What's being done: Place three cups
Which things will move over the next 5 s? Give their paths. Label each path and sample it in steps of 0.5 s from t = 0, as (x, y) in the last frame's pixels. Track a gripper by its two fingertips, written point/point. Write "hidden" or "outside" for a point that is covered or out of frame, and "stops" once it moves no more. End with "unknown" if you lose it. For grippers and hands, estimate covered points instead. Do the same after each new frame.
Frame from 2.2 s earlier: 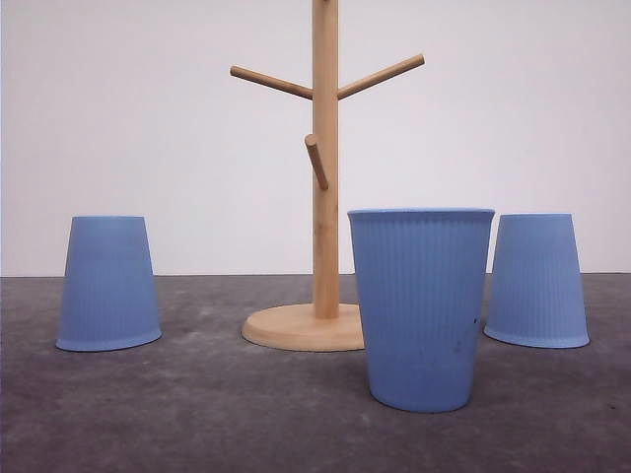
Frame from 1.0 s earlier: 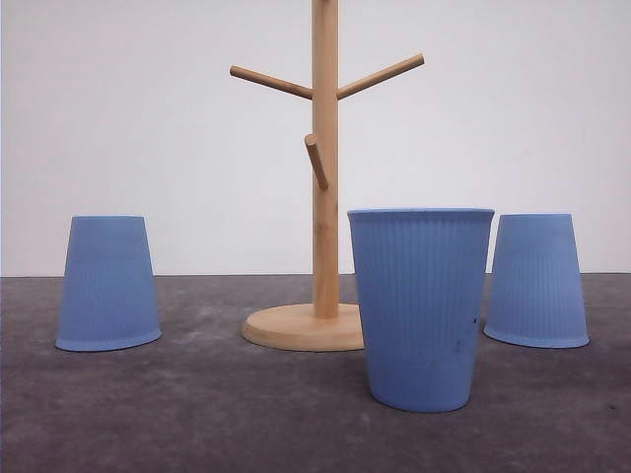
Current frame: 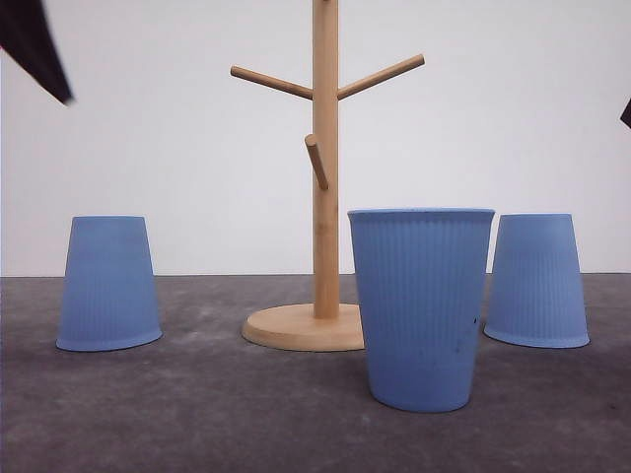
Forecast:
blue ribbed cup: (108, 284) (108, 284) (108, 284) (110, 257) (113, 190) (121, 128) (150, 86) (188, 61) (237, 95) (245, 106) (246, 108)
robot's left gripper: outside/(45, 112) (68, 227)/(134, 212) (90, 262)/(149, 256) (99, 270)/(135, 268) (89, 235)/(126, 232) (92, 121)/(123, 100) (92, 56)/(108, 23) (174, 72)/(189, 39) (225, 116)/(245, 76) (226, 125)/(253, 69) (209, 148)/(244, 91)
robot's right gripper: (628, 127)/outside (609, 113)/outside (607, 111)/outside (607, 111)/outside (607, 111)/outside (604, 108)/outside (593, 94)/outside (591, 93)/outside stops

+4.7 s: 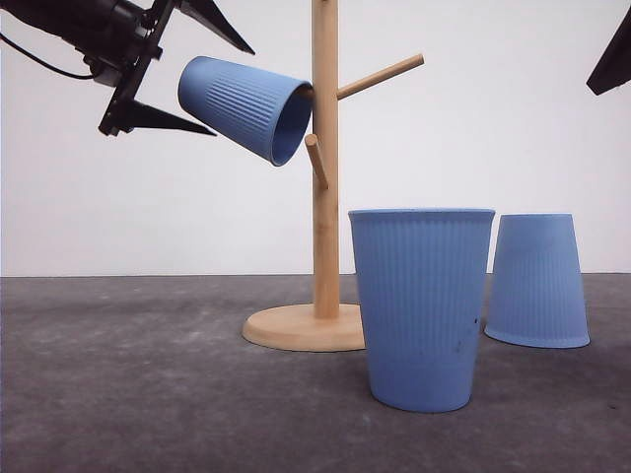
blue ribbed cup: (536, 281) (536, 281) (536, 281) (536, 281) (536, 281) (531, 271) (586, 104) (539, 20) (455, 61) (417, 90) (413, 96)
robot's left gripper: (225, 131)/(253, 73) (194, 138)/(232, 78) (124, 131)/(163, 83) (58, 148)/(103, 96) (57, 150)/(102, 98) (57, 150)/(102, 98) (57, 149)/(102, 97) (60, 144)/(105, 93) (60, 144)/(105, 92) (62, 141)/(106, 89) (64, 138)/(107, 86)
robot's right gripper: (590, 90)/outside (589, 90)/outside (588, 89)/outside (565, 131)/outside (486, 203)/(550, 219) (498, 268)/(531, 277) (564, 89)/(593, 117) outside/(553, 21) (435, 20)/(442, 60) (409, 72)/(418, 108) (402, 61)/(417, 117)

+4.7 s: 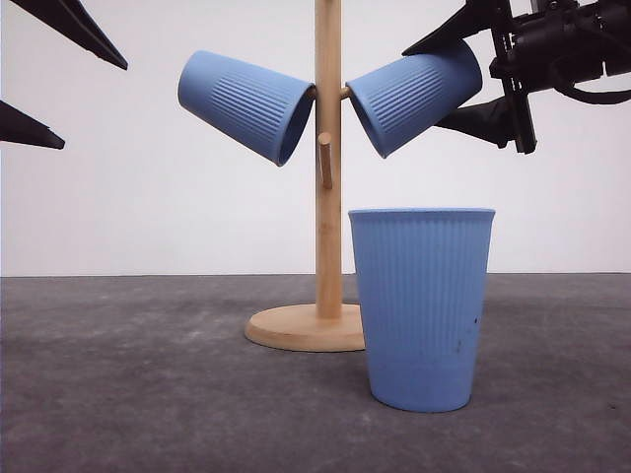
blue ribbed cup: (421, 306) (421, 306) (421, 306) (421, 306) (430, 284) (406, 184) (334, 46) (278, 11) (257, 2) (262, 9) (277, 55)
robot's left gripper: (64, 138)/(107, 86) (64, 138)/(108, 86) (64, 138)/(108, 86) (64, 138)/(108, 86) (64, 138)/(108, 86) (66, 150)/(110, 86) (180, 139)/outside (294, 107)/outside (322, 3)/outside (312, 7)/outside (305, 157)/(348, 55)
robot's right gripper: (407, 71)/(417, 108) (397, 55)/(411, 114) (423, 35)/(436, 99) (439, 95)/(462, 171) (450, 270)/(484, 303) (437, 259)/(437, 259) (353, 92)/(353, 92) (298, 49)/(298, 49) (283, 33)/(284, 36) (309, 22)/(328, 83) (436, 86)/(449, 124)

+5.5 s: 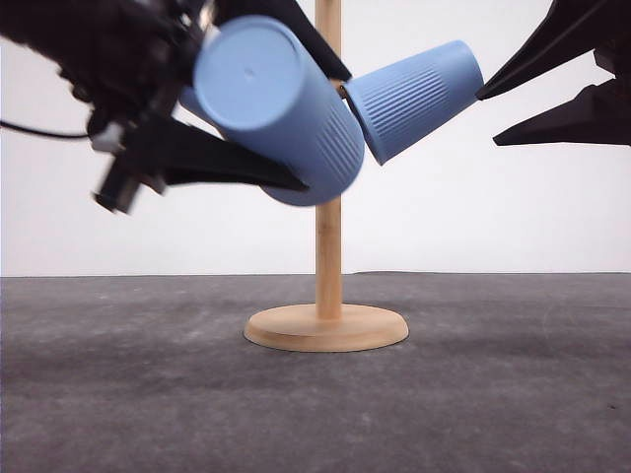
blue ribbed cup: (279, 110) (306, 167) (325, 170) (339, 167) (329, 176) (331, 179) (327, 183) (328, 171) (330, 185) (323, 185) (322, 185)
robot's left gripper: (318, 174)/(343, 110) (340, 218)/(351, 164) (340, 203)/(347, 130) (339, 201)/(345, 130) (325, 224)/(335, 157) (322, 219)/(330, 160) (337, 216)/(348, 140) (341, 166)/(352, 85) (205, 215)/(253, 128) (20, 163)/(67, 131) (32, 151)/(32, 151)
robot's right gripper: (472, 105)/(485, 137) (472, 106)/(485, 138) (473, 109)/(486, 141) (476, 114)/(490, 146) (443, 110)/(458, 146) (396, 116)/(413, 155) (395, 120)/(413, 158) (395, 120)/(413, 158) (397, 124)/(416, 162) (502, 221)/(528, 237) (559, 224)/(560, 224)

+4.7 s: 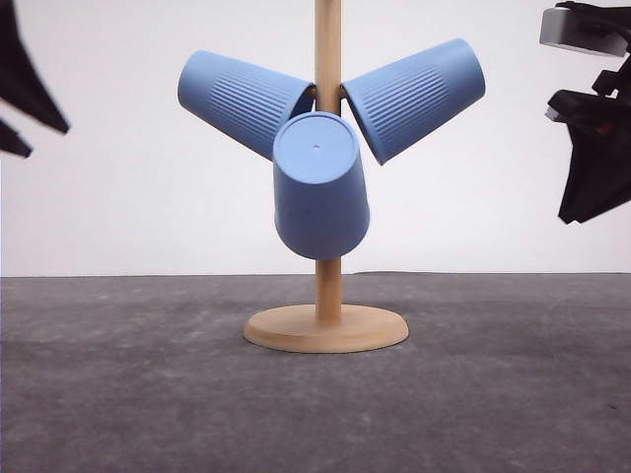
robot's left gripper: (36, 148)/(36, 148) (32, 151)/(32, 151) outside outside stops
robot's right gripper: (561, 230)/(562, 231) (559, 224)/(560, 224) (559, 223)/(560, 224) (558, 223)/(560, 223) (559, 223)/(560, 223) outside outside stops

